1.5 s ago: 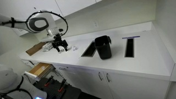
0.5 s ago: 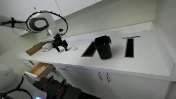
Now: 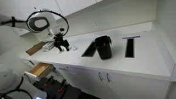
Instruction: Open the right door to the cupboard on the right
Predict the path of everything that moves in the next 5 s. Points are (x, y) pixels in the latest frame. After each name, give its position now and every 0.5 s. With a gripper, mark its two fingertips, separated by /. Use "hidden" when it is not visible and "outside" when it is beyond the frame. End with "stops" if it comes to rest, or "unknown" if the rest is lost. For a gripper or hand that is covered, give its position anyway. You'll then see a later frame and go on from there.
gripper: (68, 51)/(62, 51) (76, 56)/(70, 52) (84, 68)/(81, 59) (87, 76)/(86, 65) (87, 76)/(87, 65) (89, 81)/(91, 69) (95, 91)/(101, 79) (96, 90)/(104, 81) (96, 89)/(105, 82) (98, 87)/(108, 84) (99, 80)/(109, 79)

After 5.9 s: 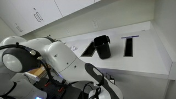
white cupboard door with metal handle: (137, 88) (137, 88) (137, 88) (137, 90) (143, 91) (154, 92) (157, 92) stops
gripper: (100, 76)/(109, 76) (104, 77)/(107, 77) (106, 78)/(107, 78) (105, 88)/(107, 88) outside outside outside outside outside outside (105, 97)/(108, 95)

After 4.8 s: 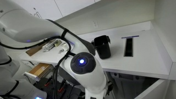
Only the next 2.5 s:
white cupboard door with metal handle: (157, 92) (157, 92) (158, 92) (162, 91) (165, 91) (166, 91)
gripper: outside/(108, 94) outside outside outside outside outside

